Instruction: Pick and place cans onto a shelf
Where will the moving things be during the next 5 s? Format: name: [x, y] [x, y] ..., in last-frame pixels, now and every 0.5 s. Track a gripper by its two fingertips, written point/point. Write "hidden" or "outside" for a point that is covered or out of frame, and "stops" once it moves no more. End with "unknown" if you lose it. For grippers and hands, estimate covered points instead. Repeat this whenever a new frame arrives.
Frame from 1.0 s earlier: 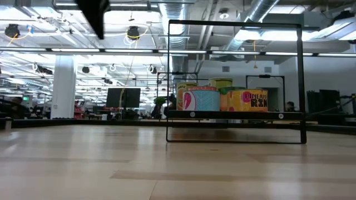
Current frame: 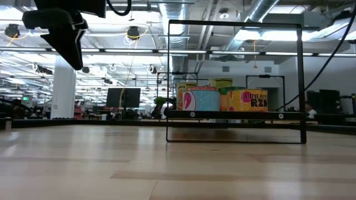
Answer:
robot's left gripper: [82, 67]/[80, 68] [74, 83]/[72, 86] [76, 89]/[74, 91] [78, 88]/[76, 91] [79, 88]/[77, 90] [79, 88]/[78, 90] [80, 88]/[79, 90] [80, 88]/[78, 90] [84, 88]/[83, 90] [84, 88]/[83, 90] [65, 94]/[60, 95]
robot's right gripper: outside [243, 56]/[243, 53] [245, 78]/[245, 77] [251, 91]/[252, 91] [252, 92]/[253, 92] [249, 95]/[250, 95] [251, 93]/[251, 93] [251, 87]/[253, 86] [256, 18]/[257, 18] outside outside

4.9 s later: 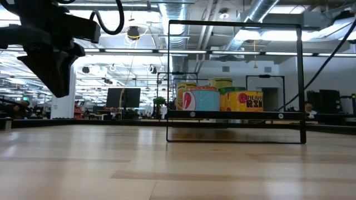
robot's left gripper: [66, 95]/[61, 97] [105, 28]/[101, 22] outside outside [78, 3]/outside [74, 17]/[64, 9] [80, 23]/[72, 17] [86, 22]/[79, 15] [81, 45]/[75, 39] [84, 49]/[78, 43] [84, 49]/[78, 43]
robot's right gripper: outside outside outside outside outside outside [308, 15]/[303, 19] [292, 26]/[288, 29] [299, 35]/[295, 38] [299, 43]/[295, 46] [300, 47]/[296, 50]

